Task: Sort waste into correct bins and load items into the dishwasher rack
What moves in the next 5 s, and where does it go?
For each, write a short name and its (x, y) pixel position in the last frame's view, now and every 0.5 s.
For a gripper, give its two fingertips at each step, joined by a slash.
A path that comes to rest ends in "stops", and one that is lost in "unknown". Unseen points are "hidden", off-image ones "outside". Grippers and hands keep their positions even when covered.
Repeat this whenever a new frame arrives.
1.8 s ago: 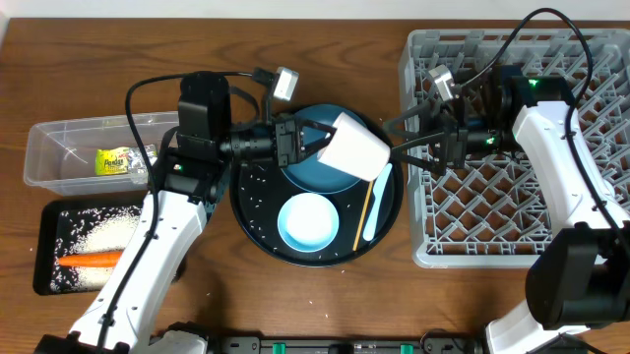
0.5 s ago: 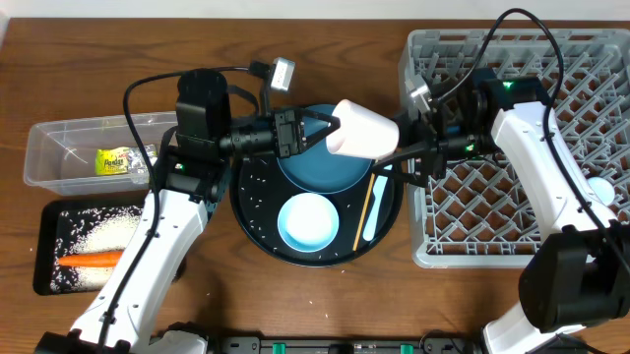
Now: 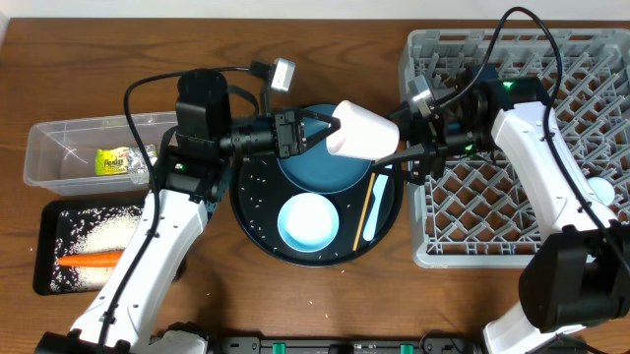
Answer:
pale pink cup: (361, 132) (360, 131) (359, 130) (359, 132) (367, 136) (392, 141) (432, 166) (478, 206) (471, 210) (464, 216) (458, 224)
robot's left gripper: (340, 123)/(340, 124) (340, 123)/(340, 124) (338, 126)/(338, 126) (336, 133)/(337, 133) (340, 142)/(341, 142) (325, 151)/(325, 151) (310, 156)/(313, 155) (291, 159)/(326, 154) stops
robot's right gripper: (372, 163)/(364, 131) (370, 159)/(363, 127) (363, 154)/(356, 125) (362, 152)/(356, 128) (368, 157)/(364, 132) (386, 149)/(395, 132) (441, 178)/(465, 180) (471, 209)/(499, 214) (463, 210)/(492, 215) (457, 219)/(486, 224) (450, 226)/(477, 231)

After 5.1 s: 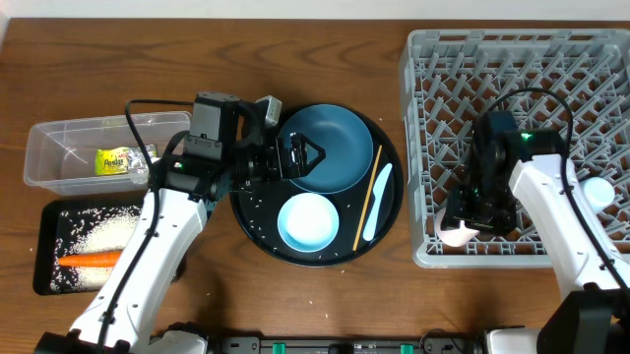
robot's left gripper: (291, 159)/(326, 154) (291, 159)/(326, 154) (291, 159)/(326, 154) (291, 159)/(326, 154) (291, 159)/(326, 154) (291, 159)/(326, 154) (291, 159)/(326, 154) (281, 195)/(291, 192) (260, 225)/(282, 220) (272, 237)/(297, 232) (276, 240)/(300, 234)
robot's right gripper: (449, 227)/(476, 232) (447, 227)/(473, 232) (441, 231)/(478, 238) (443, 203)/(493, 212) (441, 196)/(494, 205) stops

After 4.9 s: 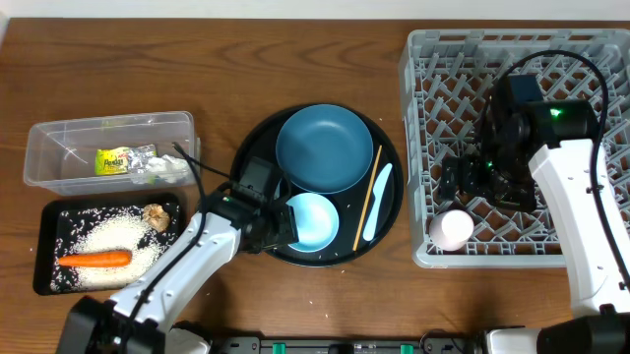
small light blue bowl: (308, 222) (310, 227) (312, 222) (341, 206) (355, 213) (367, 210) (373, 208) (378, 216) (379, 221) (379, 222) (395, 209)
robot's left gripper: (276, 238)/(300, 233) (291, 238)/(292, 238) (294, 230)/(295, 230) (328, 207)/(329, 207) (341, 212)/(341, 212) (347, 212)/(348, 212) (348, 207)/(350, 207) (356, 223)/(357, 223) (353, 223)/(354, 223) (357, 222)/(358, 222) (352, 211)/(358, 211)
robot's right gripper: (441, 196)/(494, 205) (441, 196)/(494, 205) (441, 196)/(494, 205) (441, 195)/(494, 205) (421, 178)/(469, 190) (410, 184)/(453, 188) (394, 203)/(430, 193) (399, 194)/(421, 188) (400, 199)/(400, 199) (400, 204)/(406, 202) (405, 204)/(405, 204)

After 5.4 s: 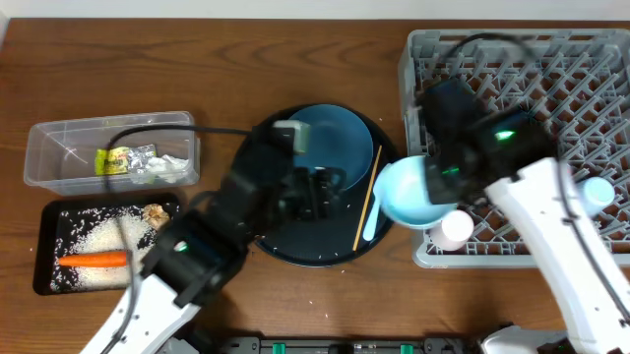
small light blue bowl: (417, 192) (545, 165) (611, 153) (621, 140) hidden hidden hidden hidden (527, 118) (499, 114) (472, 111)
robot's left gripper: (312, 171)/(347, 174) (278, 213)/(314, 217) (274, 216)/(323, 222) stops
robot's right gripper: (458, 186)/(458, 186) (617, 186)/(617, 186) outside outside outside outside (615, 120)/(623, 119) (597, 111)/(597, 111) (563, 101)/(563, 101) (531, 98)/(531, 98) (495, 96)/(495, 96)

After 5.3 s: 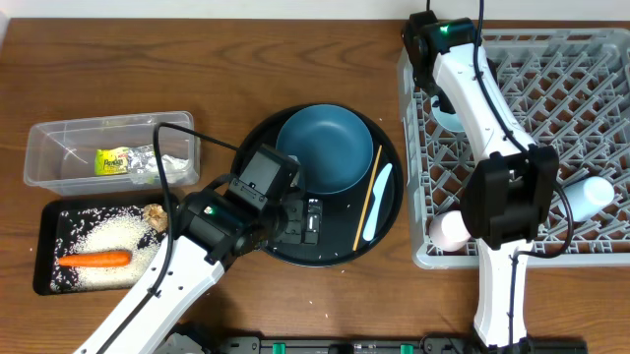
small light blue bowl: (456, 108) (440, 103) (436, 88) (402, 125) (395, 140) (388, 153) (378, 159) (372, 164) (373, 167) (371, 173) (373, 173)
robot's left gripper: (274, 217)/(324, 223) (274, 217)/(324, 223) (274, 217)/(324, 223) (279, 207)/(329, 213) (334, 174)/(336, 175) (335, 162)/(358, 160) (338, 169)/(362, 166) (346, 169)/(347, 168) (350, 170)/(351, 170) (347, 178)/(348, 178) (348, 178)/(349, 178)
robot's right gripper: (491, 99)/(491, 99) (479, 99)/(479, 99) (459, 102)/(459, 102) (426, 134)/(426, 134) (420, 149)/(420, 149) (407, 162)/(407, 162) (399, 165)/(399, 165) (396, 168)/(396, 167) (367, 155)/(410, 148) (395, 160)/(413, 156) (402, 164)/(404, 164)

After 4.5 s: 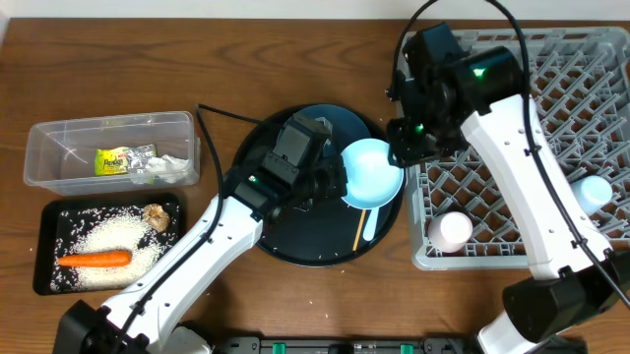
small light blue bowl: (371, 173) (373, 173) (375, 170) (375, 168) (373, 172) (371, 176) (371, 179) (373, 180) (375, 179) (391, 174) (467, 160)
robot's left gripper: (347, 178)/(348, 178) (348, 178)/(349, 178) (352, 171)/(354, 171) (350, 168)/(353, 168) (350, 176)/(353, 176) (347, 183)/(349, 182) (344, 185)/(345, 185) (348, 181)/(349, 181) (347, 180)/(348, 180) (343, 169)/(368, 168) (315, 182)/(344, 181)
robot's right gripper: (395, 160)/(413, 156) (402, 164)/(404, 164) (406, 162)/(406, 162) (404, 161)/(404, 161) (387, 164)/(414, 157) (392, 164)/(403, 161) (387, 163)/(406, 158) (383, 160)/(408, 153) (396, 159)/(396, 159) (409, 156)/(409, 156) (515, 134)/(515, 134)

